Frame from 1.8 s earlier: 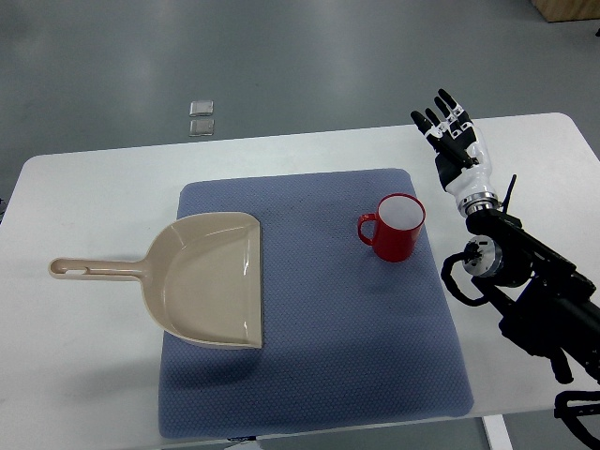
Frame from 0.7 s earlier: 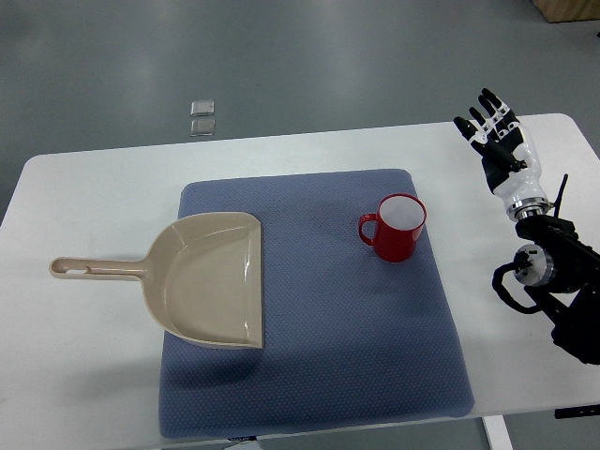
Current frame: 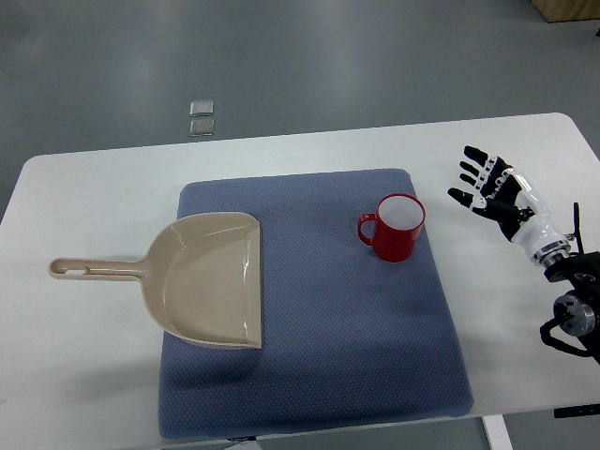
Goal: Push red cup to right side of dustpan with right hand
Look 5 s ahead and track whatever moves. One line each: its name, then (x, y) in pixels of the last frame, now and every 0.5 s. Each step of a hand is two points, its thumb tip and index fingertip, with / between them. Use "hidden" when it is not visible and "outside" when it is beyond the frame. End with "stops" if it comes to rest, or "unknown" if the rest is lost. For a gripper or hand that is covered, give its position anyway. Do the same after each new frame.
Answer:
red cup: (395, 228) (395, 228) (395, 228) (395, 228) (395, 228) (395, 228) (395, 228) (395, 228) (395, 228) (385, 230) (372, 234)
right robot hand: (449, 191)/(466, 148) (442, 205)/(454, 161) (433, 214)/(441, 170) (424, 213)/(433, 169) (418, 215)/(426, 169) (403, 224)/(410, 175) (397, 227)/(404, 177) (389, 226)/(398, 175) (385, 229)/(393, 178) (371, 234)/(379, 182) (356, 235)/(366, 182)

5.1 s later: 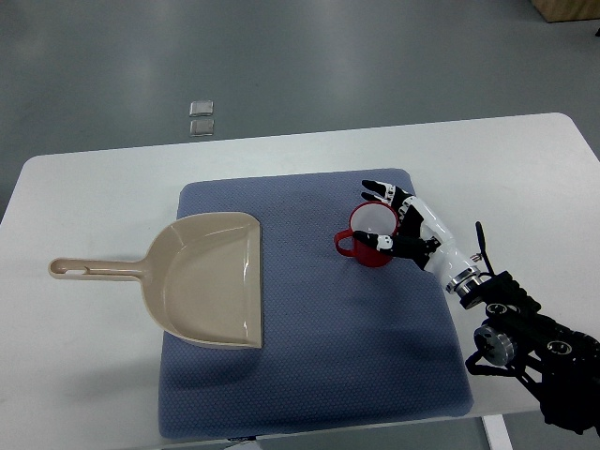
red cup: (369, 234) (374, 232) (373, 230) (373, 232) (368, 234) (358, 238) (343, 242) (326, 247) (314, 252) (305, 256) (300, 259)
right robot hand: (353, 234)/(363, 182) (353, 234)/(364, 182) (356, 229)/(366, 177) (353, 233)/(363, 181) (347, 237)/(357, 184) (336, 243)/(346, 190) (321, 248)/(331, 195) (305, 253)/(314, 199) (293, 260)/(301, 205) (285, 267)/(291, 211) (279, 270)/(284, 214)

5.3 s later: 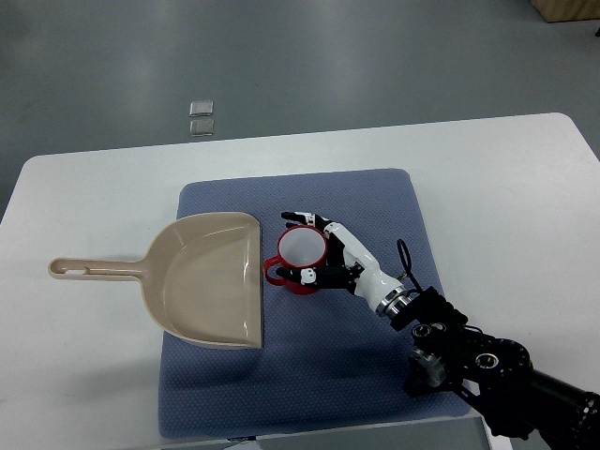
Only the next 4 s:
red cup: (298, 260) (288, 265) (283, 269) (278, 273) stops
right robot hand: (277, 272)/(282, 215) (267, 280)/(270, 222) (263, 286)/(264, 228) (259, 292)/(257, 233) (255, 291)/(253, 231) (251, 285)/(249, 224) (247, 278)/(246, 216) (247, 251)/(248, 189) (297, 176)/(309, 124)

